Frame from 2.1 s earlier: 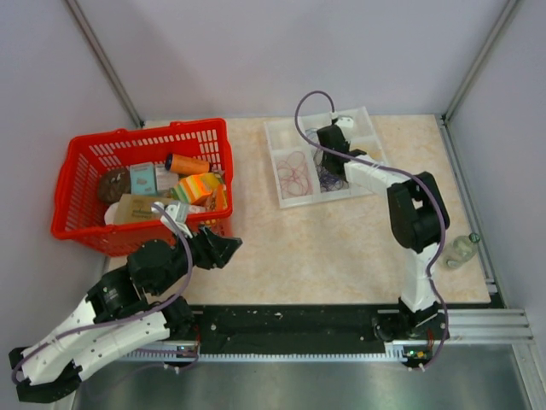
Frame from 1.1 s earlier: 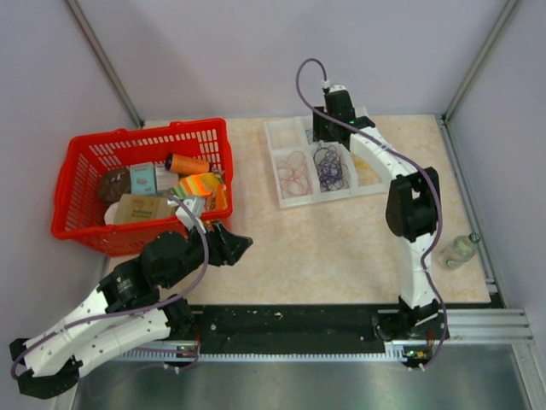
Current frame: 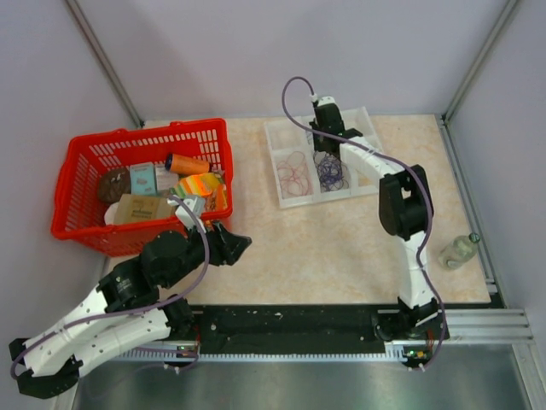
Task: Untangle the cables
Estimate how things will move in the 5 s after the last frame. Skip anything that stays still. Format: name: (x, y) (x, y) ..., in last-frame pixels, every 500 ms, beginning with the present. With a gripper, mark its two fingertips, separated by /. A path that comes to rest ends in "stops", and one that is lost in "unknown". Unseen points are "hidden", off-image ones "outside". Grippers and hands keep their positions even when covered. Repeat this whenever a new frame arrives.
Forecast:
tangled dark purple cables: (331, 172) (336, 180) stops
robot's right gripper: (321, 144)/(321, 144) (327, 158)/(327, 158) (335, 172)/(335, 172) (326, 164)/(343, 163) (321, 159)/(333, 155) (336, 166)/(336, 166) (333, 175)/(342, 175) (332, 143)/(342, 146) (336, 151)/(343, 153) (338, 150)/(339, 151) (338, 166)/(338, 166)

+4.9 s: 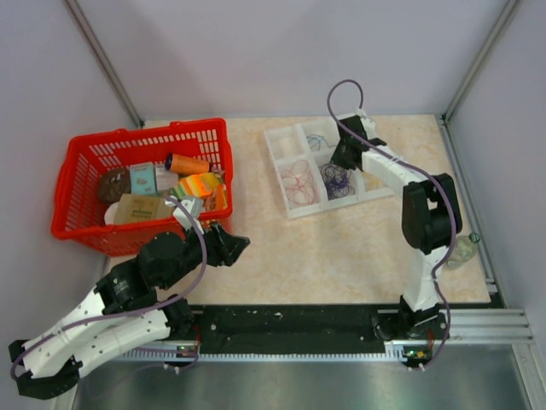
robot's right gripper: (338, 162)/(338, 162) (332, 166)/(344, 171) (329, 144)/(338, 149) (331, 150)/(335, 152) (329, 161)/(329, 161) (328, 157)/(336, 161) (326, 144)/(334, 150) (328, 147)/(329, 148) (328, 162)/(328, 162) (331, 165)/(334, 166) (335, 160)/(352, 164)

